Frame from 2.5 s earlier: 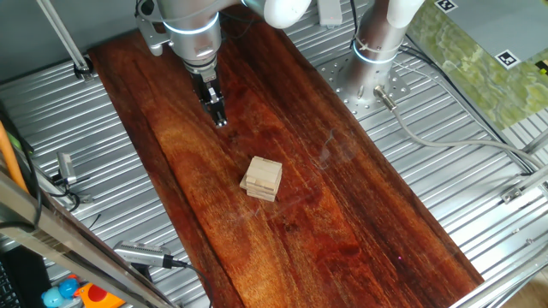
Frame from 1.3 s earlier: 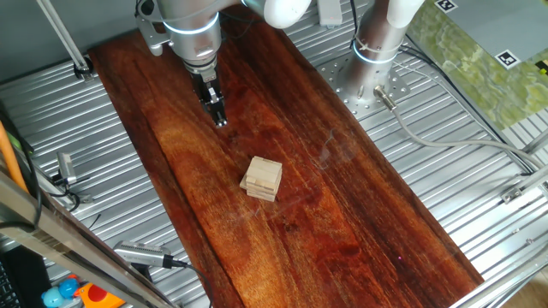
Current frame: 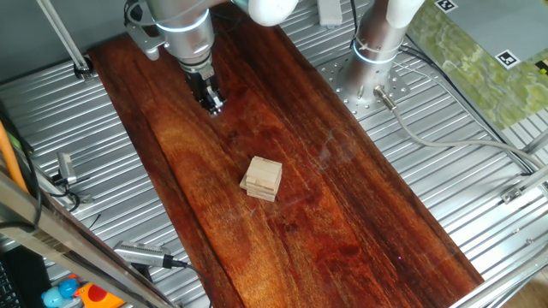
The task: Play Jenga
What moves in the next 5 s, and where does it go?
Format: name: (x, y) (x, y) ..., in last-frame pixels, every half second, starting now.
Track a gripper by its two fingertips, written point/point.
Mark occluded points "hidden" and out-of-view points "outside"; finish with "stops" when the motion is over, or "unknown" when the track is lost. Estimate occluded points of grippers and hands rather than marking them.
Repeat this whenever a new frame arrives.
black robot gripper: (214, 114)/(220, 110) (214, 113)/(220, 110) (214, 113)/(220, 110) (213, 114)/(219, 110) (211, 114)/(217, 111) (207, 116)/(213, 113) (201, 121)/(206, 117) (197, 127)/(202, 123) (197, 127)/(202, 123) (194, 132)/(199, 128) (198, 136)/(202, 132)

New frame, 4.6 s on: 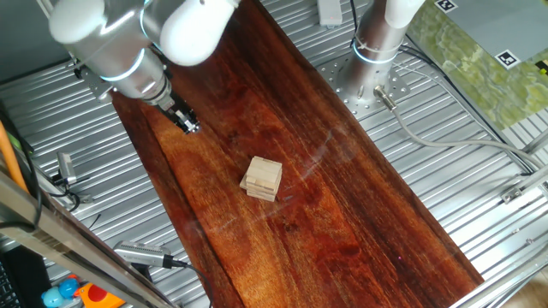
black robot gripper: (193, 133)/(199, 129) (199, 137)/(203, 133) (196, 143)/(202, 139) (198, 148)/(203, 144) (199, 152)/(205, 148) (201, 155)/(206, 151) stops

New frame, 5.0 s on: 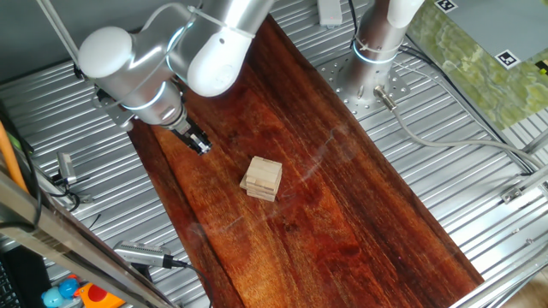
black robot gripper: (205, 154)/(210, 150) (205, 153)/(210, 149) (206, 153)/(211, 149) (209, 157)/(214, 152) (212, 163)/(217, 159) (214, 171)/(220, 167) (218, 181)/(223, 177) (221, 191)/(226, 188) (223, 197)/(228, 194) (226, 202)/(231, 198) (229, 202)/(234, 199)

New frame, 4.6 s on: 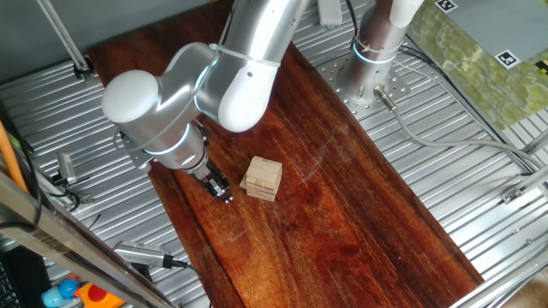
black robot gripper: (226, 203)/(231, 199) (230, 202)/(235, 199) (234, 201)/(239, 198) (238, 201)/(243, 198) (240, 201)/(245, 197) (242, 199)/(246, 196) (241, 197)/(246, 194) (239, 195)/(244, 192) (238, 193)/(243, 190) (236, 191)/(241, 187) (235, 189)/(240, 185)

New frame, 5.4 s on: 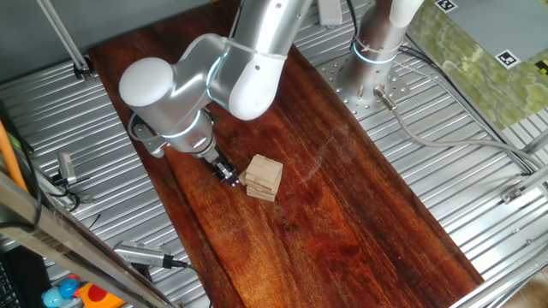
black robot gripper: (233, 186)/(238, 182) (230, 182)/(235, 179) (224, 185)/(230, 181) (227, 188)/(232, 185) (230, 187)/(235, 184) (233, 183)/(238, 180) (232, 177)/(237, 174) (228, 175)/(233, 171) (226, 180)/(231, 176) (228, 185)/(233, 181) (230, 188)/(235, 185)

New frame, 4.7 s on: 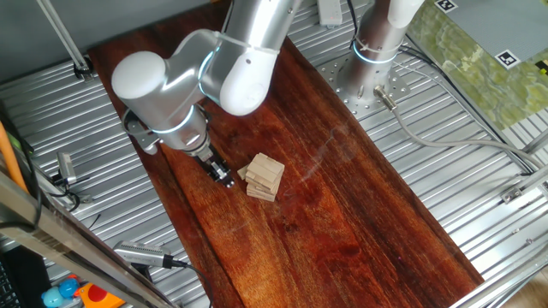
black robot gripper: (229, 187)/(234, 183) (230, 189)/(235, 186) (233, 187)/(238, 184) (234, 185)/(239, 182) (235, 180)/(240, 176) (234, 175)/(239, 172) (233, 173)/(238, 169) (226, 175)/(231, 171) (217, 177)/(222, 173) (212, 178)/(217, 174) (210, 176)/(215, 172)

